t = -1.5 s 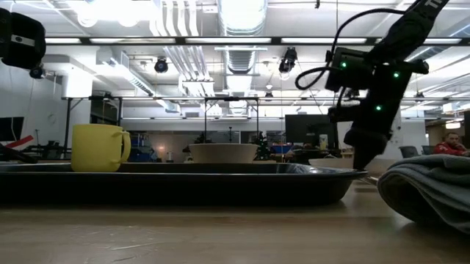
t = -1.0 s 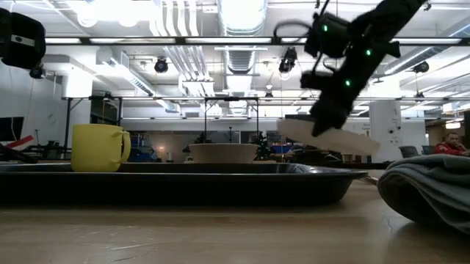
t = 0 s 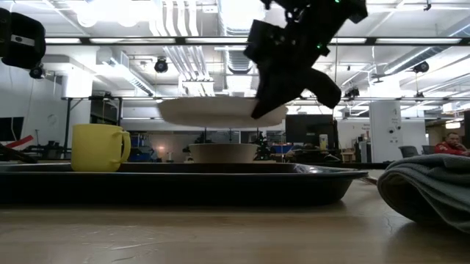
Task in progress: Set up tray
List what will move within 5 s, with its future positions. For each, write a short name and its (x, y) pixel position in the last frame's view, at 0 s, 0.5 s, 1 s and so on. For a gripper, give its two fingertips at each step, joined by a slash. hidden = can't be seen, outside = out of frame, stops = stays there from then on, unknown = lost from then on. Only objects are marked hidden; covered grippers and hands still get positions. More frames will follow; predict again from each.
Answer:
white plate: (222, 112) (194, 117) (166, 121) (129, 119) (80, 130) (63, 135) (59, 128) (53, 166) stops
robot's right gripper: (252, 118)/(252, 118) (236, 125)/(236, 125) (235, 120)/(235, 120) (218, 123)/(218, 123) (170, 151)/(170, 151) (151, 149)/(151, 149) (143, 145)/(143, 145) (136, 184)/(136, 184) (135, 178)/(134, 178) stops

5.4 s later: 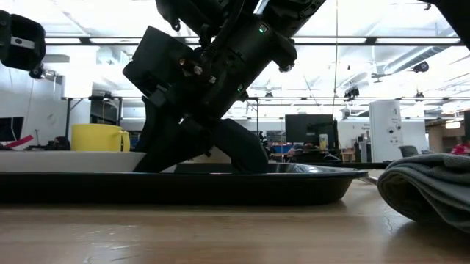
robot's right gripper: (132, 178)/(131, 176) (141, 177)/(130, 163) (150, 180)/(136, 162) (178, 136)/(165, 123) (215, 131)/(206, 120) (221, 137)/(216, 128) (229, 142)/(225, 135) (230, 148)/(228, 141) (231, 156)/(229, 149) (231, 157)/(230, 153) (230, 155)/(230, 154)

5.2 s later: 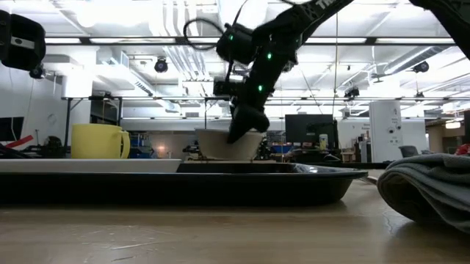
white bowl: (228, 145) (224, 124) (206, 106) (178, 104) (149, 106) (115, 121) (82, 137) (75, 141) (74, 142) (74, 144) (70, 144)
robot's right gripper: (228, 142)/(228, 142) (232, 119)/(232, 119) (217, 98)/(217, 98) (203, 97)/(203, 97) (166, 105)/(166, 105) (127, 133)/(127, 133) (118, 144)/(118, 144) (112, 139)/(112, 139) (112, 139)/(112, 139) (110, 137)/(106, 134) (94, 127)/(89, 121)

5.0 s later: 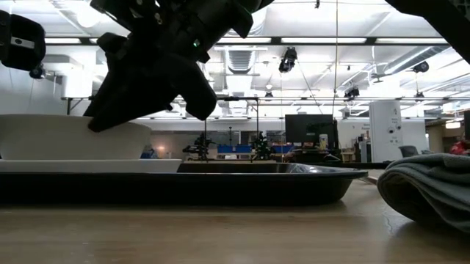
robot's right gripper: (94, 127)/(89, 121) (87, 121)/(83, 116) (85, 120)/(83, 115) (109, 124)/(105, 121) (127, 109)/(124, 107) (180, 109)/(176, 109) (239, 103)/(232, 106) (294, 94)/(287, 97) (379, 74)/(365, 80) (460, 57)/(437, 64) (462, 48)/(438, 57)

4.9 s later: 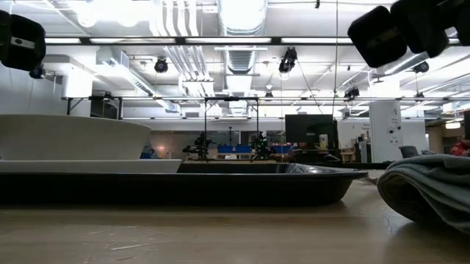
grey cloth napkin: (436, 192) (436, 192) (436, 192) (436, 192) (436, 192) (436, 192) (436, 192) (436, 192) (430, 193) (419, 188) (358, 132)
robot's right gripper: (461, 45)/(435, 55) outside outside outside outside outside outside outside outside outside (400, 41)/(400, 41)

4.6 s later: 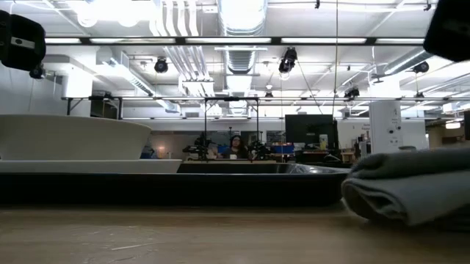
grey cloth napkin: (417, 187) (344, 118) (275, 76) (240, 98) (244, 136) (245, 144) (252, 147) (263, 150) (267, 152) (270, 154) (273, 156)
robot's right gripper: outside (367, 20)/(367, 19) (269, 15)/(269, 15) (248, 76)/(248, 76) (238, 85)/(238, 85) (245, 114)/(245, 114) (270, 123)/(270, 123) (287, 136)/(287, 136) (300, 143)/(300, 143) (282, 146)/(282, 146) (294, 154)/(291, 154)

